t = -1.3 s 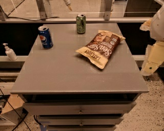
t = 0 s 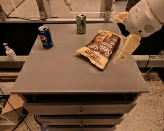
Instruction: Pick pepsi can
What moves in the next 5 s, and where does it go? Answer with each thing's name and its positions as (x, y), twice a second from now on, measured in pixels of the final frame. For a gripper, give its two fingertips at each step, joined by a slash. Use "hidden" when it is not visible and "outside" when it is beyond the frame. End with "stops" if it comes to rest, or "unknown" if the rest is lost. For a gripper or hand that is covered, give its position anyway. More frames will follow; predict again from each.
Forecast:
robot gripper: (115, 62)/(112, 20) (110, 61)/(108, 19) (107, 58)/(110, 20) (96, 50)/(98, 15) (86, 44)/(87, 13) (79, 44)/(80, 14) (72, 44)/(74, 14) (63, 45)/(65, 16) (55, 46)/(57, 19) (49, 46)/(52, 23) (45, 45)/(49, 25)

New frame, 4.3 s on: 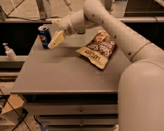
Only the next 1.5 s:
robot gripper: (50, 47)/(52, 22) (46, 45)/(50, 24) (43, 44)/(48, 27) (40, 43)/(46, 28)

